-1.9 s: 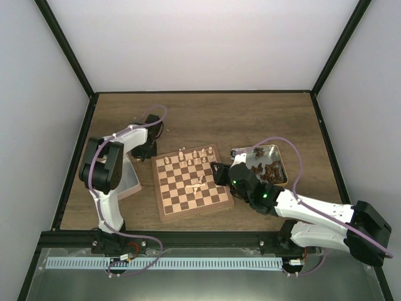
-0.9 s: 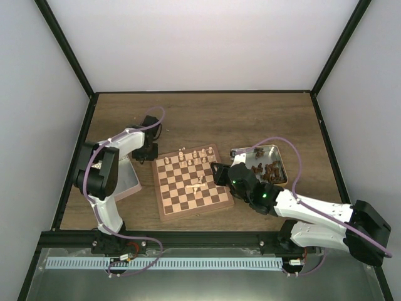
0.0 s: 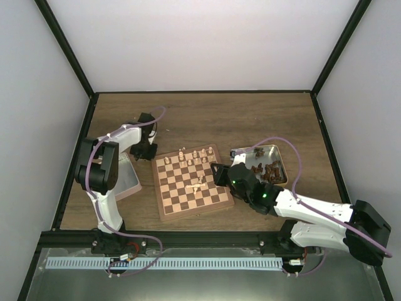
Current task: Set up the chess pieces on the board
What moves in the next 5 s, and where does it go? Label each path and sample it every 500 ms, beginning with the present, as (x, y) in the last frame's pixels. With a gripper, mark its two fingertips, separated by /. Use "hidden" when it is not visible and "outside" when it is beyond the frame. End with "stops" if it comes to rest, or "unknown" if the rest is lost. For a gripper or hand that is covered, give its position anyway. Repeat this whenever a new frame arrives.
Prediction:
light wooden pawn: hidden hidden hidden hidden (191, 151) (200, 152) hidden (199, 149) hidden hidden hidden
left gripper: (138, 160)/(147, 159) (138, 161)/(145, 160) (145, 160)/(148, 158) (170, 153)/(170, 151) (190, 153)/(189, 150) (199, 154)/(199, 150) (198, 155)/(198, 149) (172, 158)/(180, 141) (134, 139)/(133, 129) (140, 142)/(139, 132) (142, 142)/(142, 131)
right gripper: (211, 164)/(214, 174) (211, 164)/(214, 174) (207, 162)/(211, 172) (197, 146)/(205, 158) (197, 144)/(205, 154) (200, 147)/(207, 155) (198, 150)/(200, 153) (197, 148)/(198, 151) (171, 165)/(174, 168) (172, 166)/(176, 168) (171, 163)/(177, 167)

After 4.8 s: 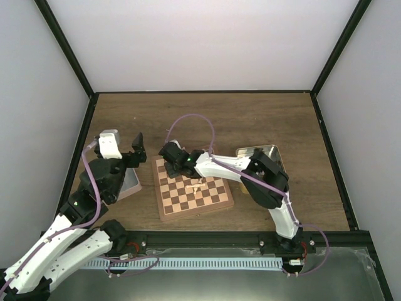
light wooden pawn: (182, 149) hidden hidden (182, 149) (182, 149) (179, 149) (173, 149) (175, 148) (173, 149) (175, 149) (177, 150)
left gripper: (142, 144)/(141, 132) (144, 139)/(144, 128) (147, 134)/(147, 124) (171, 136)/(172, 127) (183, 137)/(190, 135) (178, 144)/(185, 143) (171, 147)/(178, 147) (169, 145)/(176, 145) (166, 147)/(174, 147) (167, 150)/(174, 149) (169, 153)/(176, 152)
right gripper: (170, 166)/(177, 169) (172, 157)/(177, 163) (174, 148)/(177, 157) (204, 136)/(206, 146) (213, 142)/(215, 151) (213, 141)/(215, 151) (213, 141)/(214, 151) (212, 142)/(213, 152) stops

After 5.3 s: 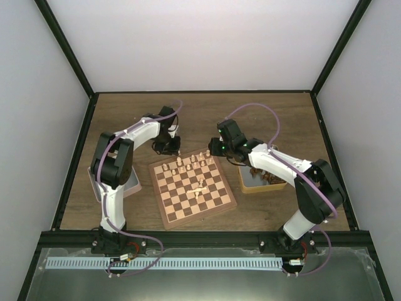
light wooden pawn: (179, 152) (179, 152) (179, 152) (178, 153) (178, 151) hidden hidden hidden (187, 150) hidden hidden
left gripper: (172, 154)/(179, 153) (172, 147)/(179, 145) (175, 153)/(182, 151) (175, 153)/(182, 152) (176, 150)/(180, 149) (179, 144)/(182, 142) (182, 141)/(183, 138) (184, 146)/(185, 143) (184, 151)/(189, 145) (185, 158)/(188, 152) (185, 164)/(187, 159)
right gripper: (209, 144)/(211, 154) (207, 144)/(209, 153) (205, 145)/(207, 154) (204, 144)/(207, 153) (203, 144)/(206, 153) (191, 146)/(196, 154) (178, 148)/(185, 157) (181, 151)/(186, 156) (185, 155)/(186, 157) (184, 158)/(185, 161) (183, 162)/(184, 164)

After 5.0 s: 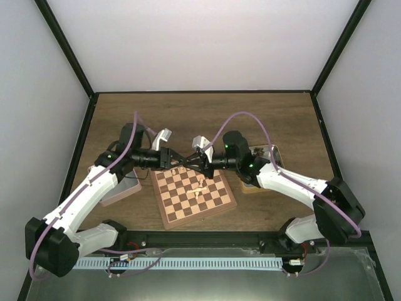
light wooden pawn: hidden hidden (184, 165) (175, 165) hidden hidden hidden hidden hidden hidden hidden
left gripper: (185, 164)/(187, 159) (184, 164)/(186, 160) (184, 164)/(185, 161) (174, 165)/(174, 162) (164, 173)/(166, 171) (164, 178)/(167, 176) (167, 177)/(171, 176) (165, 179)/(172, 177) (173, 180)/(174, 172) stops
right gripper: (183, 162)/(184, 164) (184, 162)/(183, 166) (185, 162)/(183, 168) (190, 160)/(185, 171) (198, 162)/(199, 174) (201, 164)/(208, 175) (201, 164)/(208, 175) (201, 164)/(208, 176) (203, 173)/(208, 182) (199, 180)/(205, 186) (195, 187)/(200, 188)

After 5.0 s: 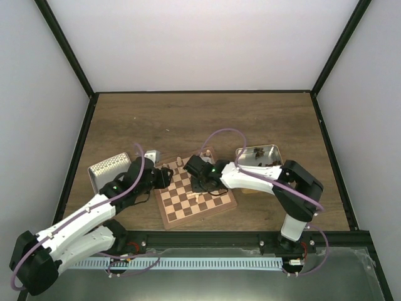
light wooden chess piece: hidden hidden hidden hidden (169, 173) hidden hidden hidden hidden hidden (173, 165)
left gripper: (171, 181)/(173, 171) (180, 179)/(183, 171) (190, 178)/(193, 172) (191, 178)/(193, 175) (171, 175)/(171, 171) (169, 172)/(170, 169) (171, 169)/(174, 167) (172, 169)/(175, 167) (171, 169)/(176, 167) (170, 165)/(175, 158) (169, 162)/(173, 150)
right gripper: (195, 187)/(201, 189) (194, 182)/(197, 184) (191, 177)/(193, 181) (189, 178)/(189, 183) (199, 173)/(190, 181) (202, 175)/(200, 187) (204, 180)/(211, 196) (204, 181)/(212, 197) (204, 182)/(212, 198) (200, 178)/(207, 193) (194, 178)/(199, 190)

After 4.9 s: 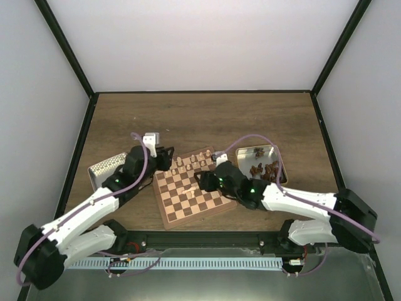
light wooden pawn: (193, 193) (193, 193) hidden hidden (189, 190) (188, 187) (185, 184) hidden (185, 168) hidden (179, 157)
left gripper: (170, 161)/(174, 148) (167, 167)/(173, 155) (168, 173)/(174, 161) (170, 178)/(177, 167) (175, 181)/(181, 171) (179, 183)/(186, 174) (183, 184)/(188, 177) (184, 182)/(188, 177) (182, 168)/(186, 162) (180, 162)/(183, 154) (176, 161)/(177, 151)
right gripper: (194, 174)/(200, 187) (192, 189)/(195, 199) (188, 192)/(190, 199) (189, 193)/(192, 197) (189, 191)/(191, 195) (188, 189)/(189, 192) (185, 185)/(187, 189) (185, 183)/(186, 187) (189, 166)/(182, 172) (184, 159)/(182, 163) (180, 157)/(180, 161)

